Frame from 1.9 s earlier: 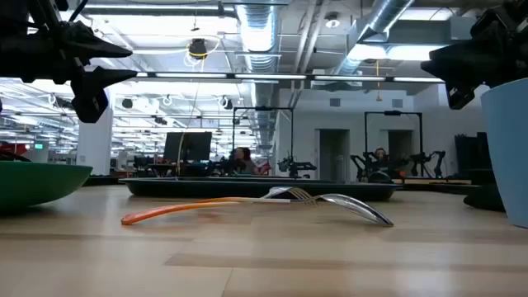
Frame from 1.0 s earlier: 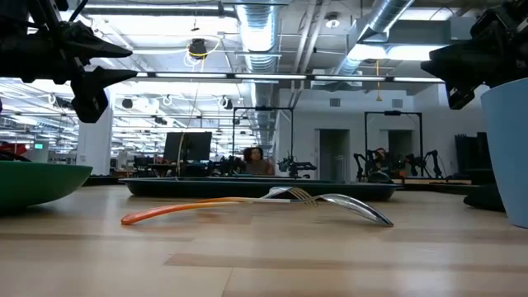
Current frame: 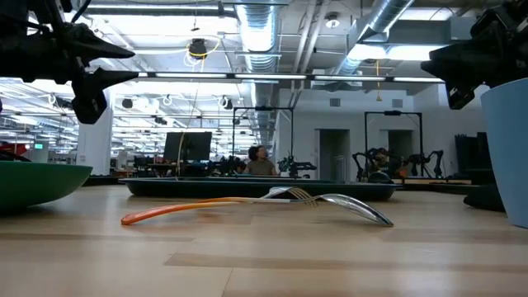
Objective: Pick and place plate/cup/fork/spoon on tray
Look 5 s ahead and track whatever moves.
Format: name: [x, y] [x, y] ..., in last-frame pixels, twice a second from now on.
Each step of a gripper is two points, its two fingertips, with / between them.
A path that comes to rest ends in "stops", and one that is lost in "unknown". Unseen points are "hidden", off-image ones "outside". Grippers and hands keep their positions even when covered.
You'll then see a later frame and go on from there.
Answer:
green plate: [35, 185] [35, 185] [35, 185] [35, 185] [35, 185] [35, 185] [35, 185] [54, 189] [60, 175] [88, 97] [216, 84]
robot's left gripper: [137, 74]/[134, 58] [143, 83]/[143, 69] [142, 66]/[141, 52] [151, 28]/[153, 11] [85, 113]/[87, 87] [85, 159]/[69, 155] [72, 200]/[32, 198] [69, 192]/[62, 191] [39, 179]/[39, 179] [60, 120]/[60, 120] [200, 88]/[200, 88]

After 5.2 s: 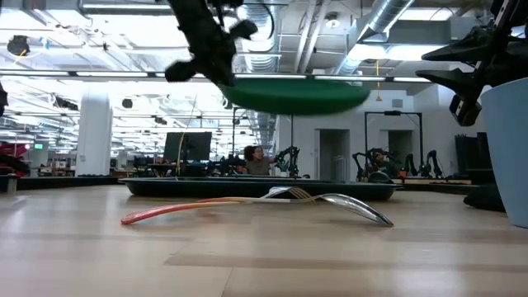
green plate: [294, 96] [321, 146] [321, 166] [323, 169] [319, 170] [318, 173] [318, 177] stops
light blue cup: [514, 152] [514, 152] [514, 152] [514, 152] [514, 152] [514, 152] [514, 152] [514, 152] [514, 152] [514, 151] [496, 144]
robot's left gripper: [232, 97]/[232, 97] [256, 151]/[256, 151] [260, 163]/[260, 163] [261, 163]/[267, 161] [257, 165]/[272, 158] [252, 168]/[279, 154] [254, 166]/[280, 151] [257, 153]/[280, 136] [255, 126]/[275, 108] [276, 95]/[291, 69] [274, 98]/[291, 74]
robot's right gripper: [420, 62]/[416, 78] [420, 62]/[416, 78] [420, 62]/[416, 78] [420, 62]/[416, 78] [419, 60]/[414, 81] [421, 46]/[414, 75] [420, 41]/[417, 66] [427, 44]/[424, 71] outside/[519, 110] [519, 98]/[509, 123] outside/[523, 149]

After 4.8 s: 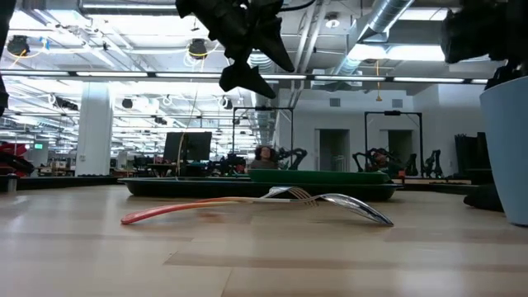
light blue cup: [513, 149] [469, 135] [426, 121] [393, 132] [366, 159] [350, 160] [350, 160] [350, 160] [350, 160] [350, 160] [337, 161]
robot's left gripper: [274, 97]/[291, 73] [273, 99]/[290, 75] [258, 109]/[275, 88] [249, 114]/[266, 96] [238, 119]/[254, 104] [238, 119]/[254, 104] [261, 106]/[280, 85] [284, 104]/[306, 82] [317, 116]/[342, 96] [314, 135]/[339, 124] [311, 151]/[322, 146]
robot's right gripper: [524, 108]/[512, 131] [504, 142]/[503, 144] [407, 119]/[407, 119] [389, 128]/[389, 129] [361, 150]/[361, 150] [346, 120]/[345, 126] [376, 36]/[378, 55] [391, 15]/[394, 34] [393, 20]/[395, 39] [401, 13]/[402, 33] [402, 11]/[402, 33]

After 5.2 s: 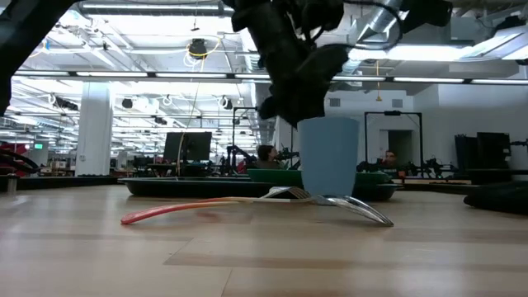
light blue cup: [328, 161] [336, 114] [314, 132] [293, 150] [302, 159] [298, 163] stops
robot's left gripper: [319, 143]/[323, 141] [321, 102]/[321, 102] [284, 117]/[284, 117] [282, 137]/[282, 137] [291, 150]/[291, 150] [289, 153]/[289, 153] [289, 152]/[289, 152] [286, 151]/[295, 149] [278, 132]/[290, 128] [272, 60]/[282, 49] [230, 17]/[240, 1]
robot's right gripper: [401, 11]/[403, 33] outside/[411, 22] outside/[417, 14] [405, 0]/[413, 22] [405, 2]/[413, 23] [405, 2]/[414, 23] [406, 2]/[414, 23] [406, 2]/[414, 23] [406, 2]/[414, 23] outside/[425, 6] outside/[436, 4]

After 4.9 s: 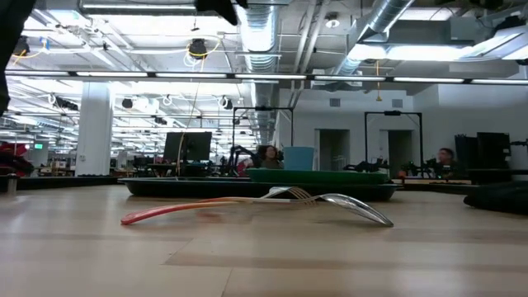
orange-handled metal spoon: [304, 204] [304, 204] [304, 204] [304, 204] [304, 204] [304, 204] [304, 204] [317, 180] [339, 112] [360, 33] hidden
robot's left gripper: [235, 24]/[244, 9] [219, 15]/outside [284, 75]/[295, 54] [338, 124]/[348, 111] [325, 162]/[328, 157] [309, 193]/[305, 199] [300, 222]/[297, 227] [299, 224]/[299, 224] [374, 132]/[374, 132] outside outside
robot's right gripper: outside/[436, 4] outside/[445, 9] outside/[446, 8] outside/[453, 12] outside/[454, 13] outside/[454, 13] outside/[453, 13] outside/[452, 12] outside/[452, 11] outside/[458, 9] outside

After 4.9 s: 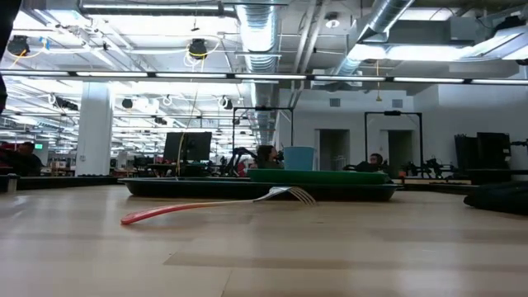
robot's left gripper: outside outside outside outside outside outside outside outside outside outside [319, 25]/outside

